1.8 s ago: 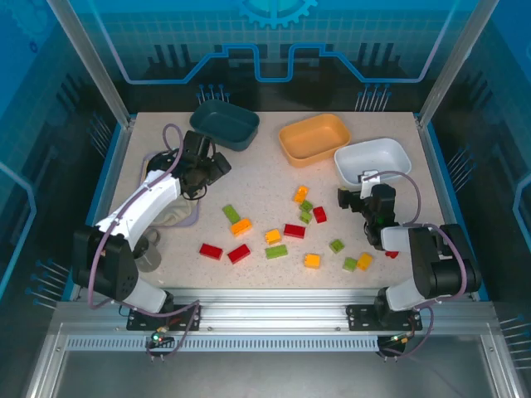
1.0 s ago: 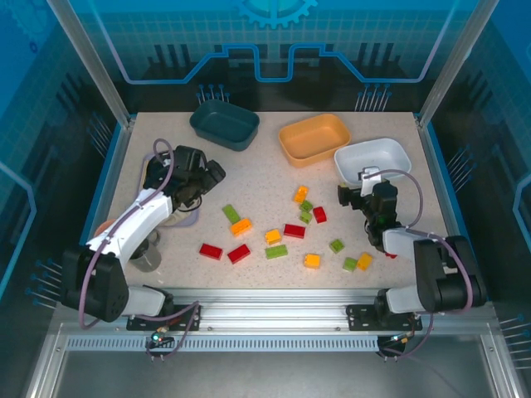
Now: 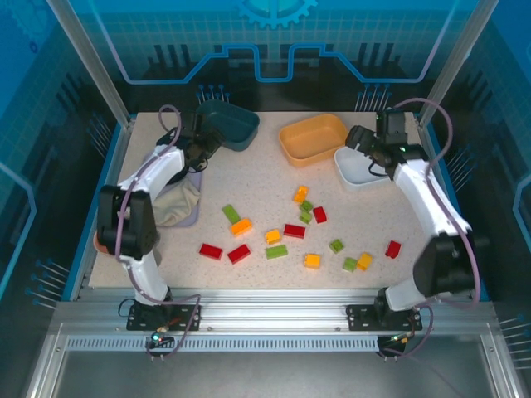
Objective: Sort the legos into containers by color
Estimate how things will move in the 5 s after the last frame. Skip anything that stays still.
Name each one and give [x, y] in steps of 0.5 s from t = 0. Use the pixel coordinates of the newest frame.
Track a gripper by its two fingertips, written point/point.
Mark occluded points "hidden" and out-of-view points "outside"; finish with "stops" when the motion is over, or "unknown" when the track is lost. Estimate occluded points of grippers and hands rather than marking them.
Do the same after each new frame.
dark teal container: [224, 124] [224, 124] [226, 126] [233, 131] [241, 148] [246, 171] stops
orange container: [314, 139] [314, 139] [314, 139] [312, 144] [307, 158] [300, 175] [296, 177] stops
white container: [373, 163] [373, 163] [373, 163] [372, 157] [364, 153] [351, 155] [343, 150] [342, 148] [343, 148] [346, 156] [349, 167]
long red lego: [294, 231] [294, 231] [294, 231] [294, 231] [293, 234] [292, 241] stops
short orange lego: [300, 194] [300, 194] [300, 194] [300, 194] [297, 204] [292, 222] [290, 229] stops
small green lego: [306, 206] [306, 206] [306, 206] [306, 206] [305, 212] [304, 222] stops
small green lego: [305, 217] [305, 217] [305, 217] [305, 217] [305, 222] [303, 231] stops
robot's left gripper: [203, 160]/[218, 142] [214, 146]/[227, 129] [220, 148]/[226, 141] [221, 150]/[222, 149] [223, 164]/[225, 163] [225, 192]/[226, 192] [222, 183]/[223, 183] [212, 179]/[228, 176] [232, 175]/[248, 170] [242, 187]/[258, 182] [238, 193]/[254, 187]
robot's right gripper: [355, 138]/[381, 150] [341, 142]/[359, 156] [337, 147]/[350, 159] [335, 149]/[344, 156] [338, 155]/[340, 156] [323, 174]/[324, 174] [314, 162]/[317, 162] [332, 146]/[351, 151] [362, 165]/[375, 169] [367, 162]/[369, 162] [371, 185]/[372, 186]

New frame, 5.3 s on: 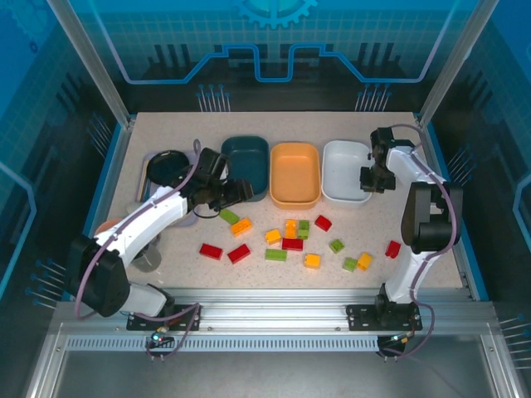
short red lego: [323, 223] [323, 223] hidden [325, 219] [336, 198] [347, 177] [343, 183] hidden hidden [343, 183] [343, 183]
robot's left gripper: [232, 201]/[249, 195] [225, 212]/[247, 202] [222, 228]/[243, 216] [222, 228]/[243, 215] [222, 227]/[243, 214] [222, 213]/[245, 198] [210, 225]/[227, 208] [218, 235]/[241, 218] [228, 234]/[254, 221] [232, 232]/[252, 221] [234, 232]/[250, 223]
robot's right gripper: [370, 191]/[371, 191] [351, 183]/[371, 182] [321, 231]/[340, 224] [317, 224]/[330, 219] [323, 221]/[331, 218] [342, 177]/[350, 177] [335, 172]/[353, 174] [304, 210]/[326, 204] [294, 230]/[318, 221] stops

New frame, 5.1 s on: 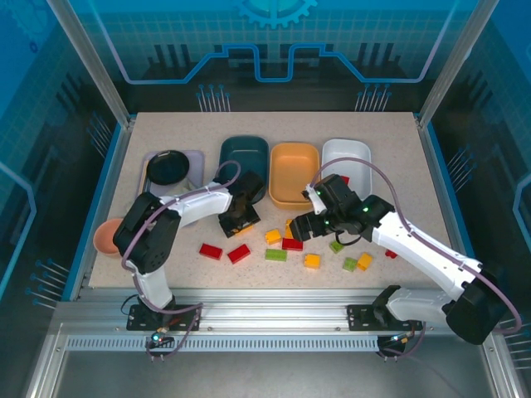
long orange lego: [242, 227] [241, 175] [246, 171] stops
small green lego: [336, 245] [336, 245] [336, 245] [336, 245] [336, 245] [332, 240] [313, 213] [293, 186] [290, 181] stops
robot's left gripper: [234, 232]/[250, 224] [232, 181]/[248, 172] [235, 174]/[254, 165] [233, 171]/[260, 159] [230, 215]/[257, 205] [235, 214]/[261, 203] [235, 212]/[261, 202] [222, 204]/[247, 190] [206, 225]/[230, 208] [242, 234]/[267, 224] [258, 241]/[280, 232]
robot's right gripper: [295, 229]/[318, 221] [298, 205]/[322, 203] [307, 188]/[329, 193] [331, 232]/[352, 238] [326, 243]/[350, 249] [328, 242]/[343, 249] [328, 229]/[336, 231] [288, 177]/[296, 178] [281, 176]/[299, 176] [303, 212]/[323, 208] [319, 235]/[342, 232]

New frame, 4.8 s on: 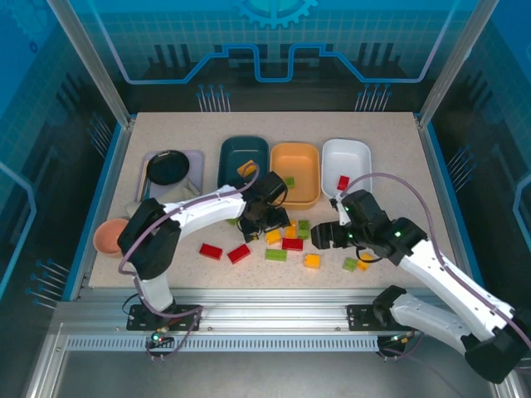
short red lego: hidden hidden hidden [392, 249] [392, 249] [392, 249] [392, 248] [373, 211] [341, 163] stops
short orange lego: [273, 236] [263, 219] [254, 202] [244, 178] hidden hidden hidden hidden [255, 183] stops
robot's left gripper: [257, 238]/[282, 228] [260, 242]/[278, 235] [256, 231]/[270, 227] [238, 176]/[251, 171] [241, 184]/[261, 178] [262, 179]/[290, 172] [270, 211]/[295, 208] [269, 199]/[294, 193] [254, 173]/[276, 160] [249, 180]/[272, 167] [228, 202]/[250, 188]
robot's right gripper: [315, 235]/[339, 230] [319, 236]/[343, 233] [320, 232]/[344, 230] [316, 191]/[339, 198] [363, 199]/[384, 216] [384, 235]/[402, 255] [384, 242]/[396, 254] [371, 210]/[378, 214] [338, 161]/[344, 163] [333, 162]/[348, 166] [328, 160]/[347, 163]

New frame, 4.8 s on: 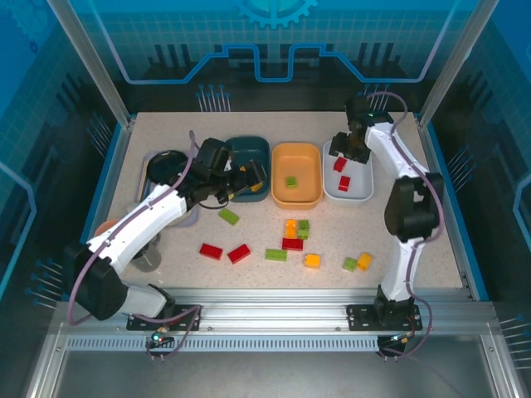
long green lego: [228, 216] [228, 216] [228, 216] [228, 217] [225, 220] [256, 206] [294, 187] [310, 185] [310, 192] stops
robot's left gripper: [237, 190]/[261, 177] [215, 224]/[232, 210] [221, 230]/[234, 217] [224, 225]/[237, 212] [221, 227]/[230, 220] [227, 219]/[236, 214] [296, 182]/[305, 180] [301, 191]/[316, 188] [296, 185]/[318, 180] [224, 203]/[247, 193] [152, 249]/[172, 231]
robot's right gripper: [335, 155]/[353, 160] [290, 206]/[309, 201] [281, 216]/[298, 209] [282, 218]/[300, 211] [282, 218]/[300, 211] [300, 203]/[319, 200] [337, 189]/[354, 197] [344, 200]/[361, 209] [350, 213]/[369, 221] [279, 239]/[298, 228] [213, 258]/[228, 238]

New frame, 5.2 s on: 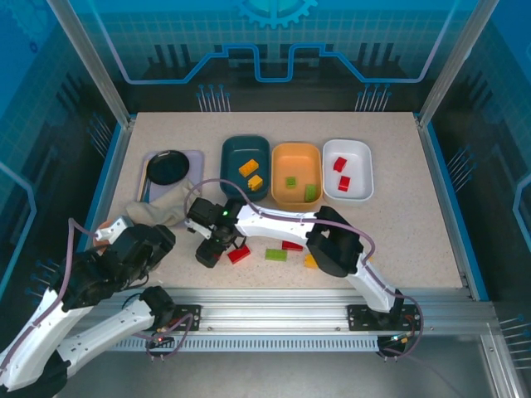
long red lego: [211, 251] hidden hidden [351, 170] [352, 164] [351, 169] stops
robot's left gripper: [147, 253]/[167, 235] [146, 254]/[167, 236] [178, 237]/[199, 223] [249, 213]/[270, 203] [273, 198]/[294, 191] [283, 199]/[304, 193] [332, 228]/[352, 233] [353, 251]/[372, 261] [354, 257]/[371, 267] [358, 259]/[367, 264] [328, 216]/[338, 219]
robot's right gripper: [208, 260]/[223, 239] [212, 254]/[218, 244] [239, 219]/[245, 214] [343, 172]/[351, 173] [348, 164]/[358, 166] [344, 152]/[362, 155] [371, 192]/[392, 202] [390, 206]/[414, 223] [388, 206]/[412, 223] [386, 209]/[409, 225] [372, 199]/[395, 211]

